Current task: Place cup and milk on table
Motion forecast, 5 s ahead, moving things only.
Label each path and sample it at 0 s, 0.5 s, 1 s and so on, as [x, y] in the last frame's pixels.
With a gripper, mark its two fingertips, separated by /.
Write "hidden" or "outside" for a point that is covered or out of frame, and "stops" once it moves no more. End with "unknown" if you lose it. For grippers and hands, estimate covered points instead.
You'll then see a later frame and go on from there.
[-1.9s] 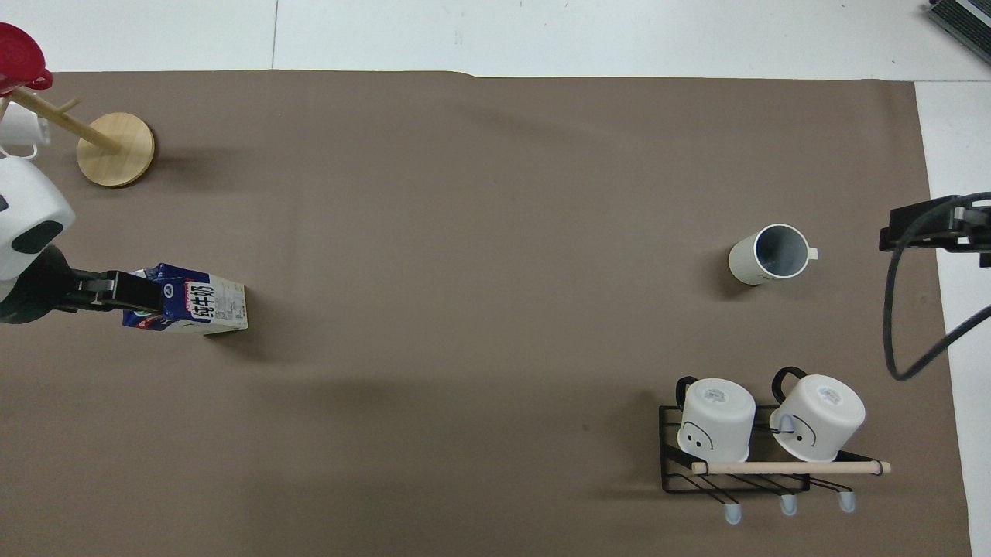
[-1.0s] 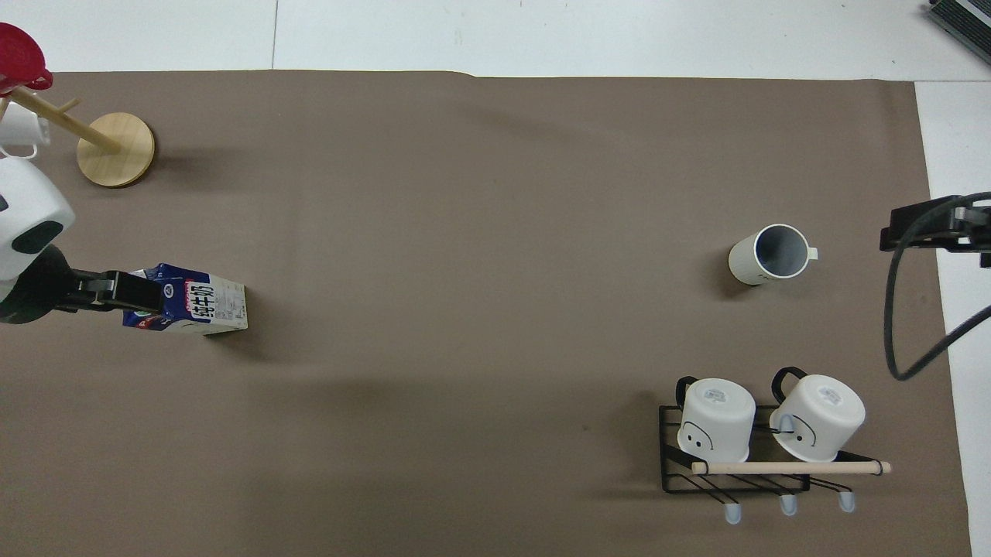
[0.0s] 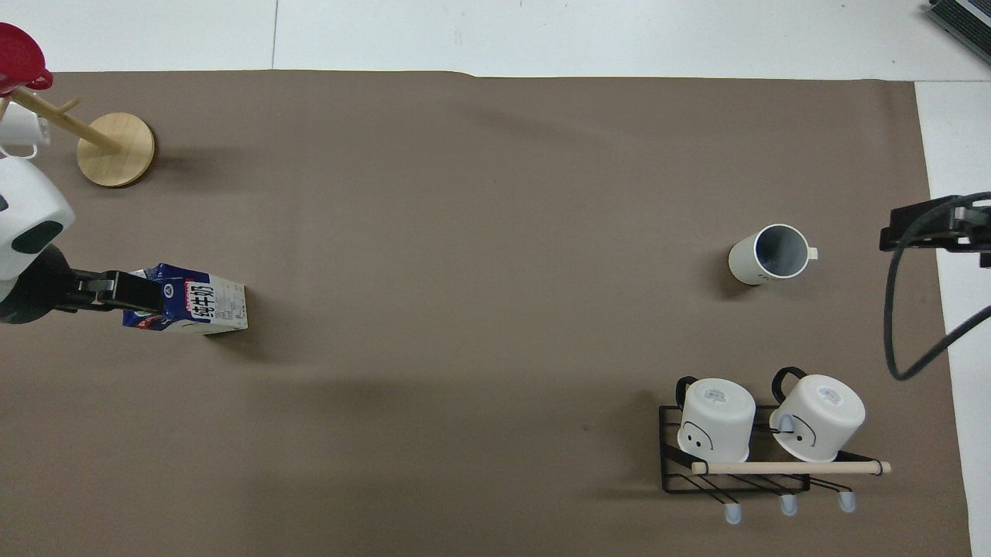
blue and white milk carton: [189, 300] [189, 300] [189, 300] [189, 300] [189, 300] [189, 300] [189, 300] [186, 301] [175, 295] [171, 282] [210, 272]
white cup with grey interior: [771, 255] [771, 255] [771, 255] [771, 255] [771, 255] [771, 255] [771, 255] [771, 255] [765, 253] [751, 246] hidden
robot's left gripper: [155, 302]/[74, 302] [155, 302]/[74, 302] [155, 302]/[74, 302] [155, 302]/[74, 302] [152, 305]/[72, 307] [178, 295]/[109, 299] [189, 299]/[125, 302] [179, 300]/[141, 301] [167, 291]/[129, 292] [154, 284]/[116, 284] [180, 275]/[142, 278]
robot's right gripper: [985, 255]/[890, 239] [985, 255]/[889, 239] [964, 238]/[873, 224] [885, 223]/[808, 212] [808, 208]/[744, 200] [772, 224]/[715, 217] [769, 238]/[712, 231] [767, 250]/[716, 247] [743, 257]/[737, 257] [709, 236]/[706, 236] [582, 251]/[579, 251]

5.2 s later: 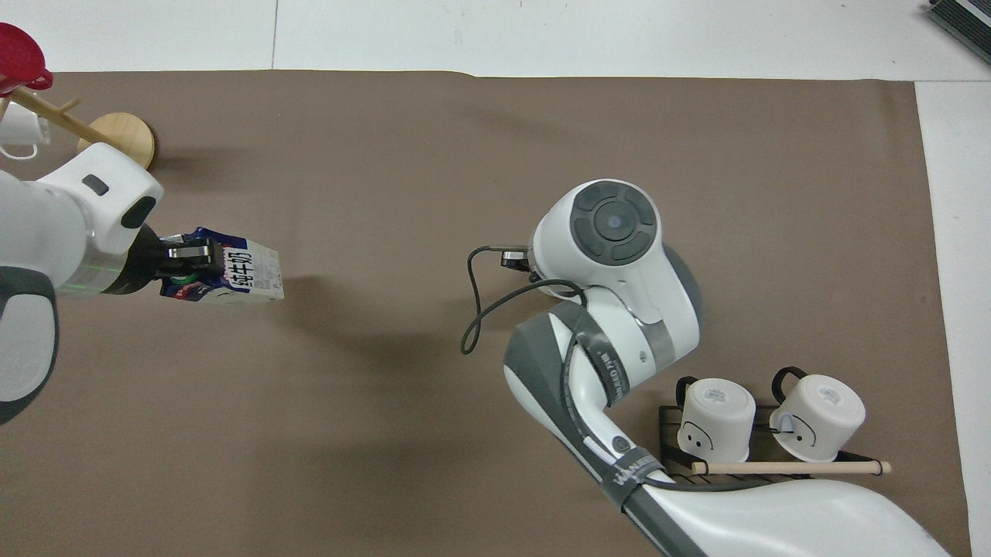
blue and white milk carton: [225, 268] [278, 260] [312, 259] [341, 265] [388, 281] [419, 304] stops
robot's left gripper: [213, 264]/[176, 269] [272, 255]/[237, 262] [304, 252]/[270, 260] [334, 261]/[301, 268] [385, 275]/[354, 281] [429, 299]/[398, 305] [429, 300]/[399, 307] [428, 305]/[399, 311] [438, 299]/[385, 311] [344, 288]/[269, 300] [204, 300]/[123, 304]
robot's right gripper: [546, 265]/[543, 264] [512, 295]/[509, 294] [513, 301]/[507, 300] [536, 293]/[485, 284] [696, 256]/[624, 238] [866, 266]/[782, 252] [928, 270]/[839, 257] [950, 256]/[860, 244] stops

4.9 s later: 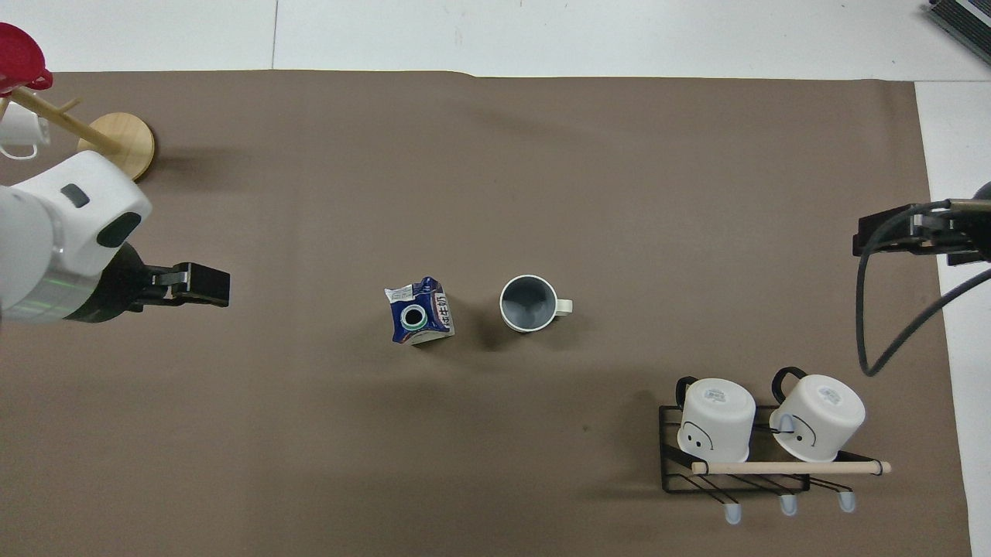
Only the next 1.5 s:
robot's left gripper: [221, 294]/[141, 300] [170, 318]/[88, 317] [126, 338]/[45, 333] [122, 342]/[40, 336]

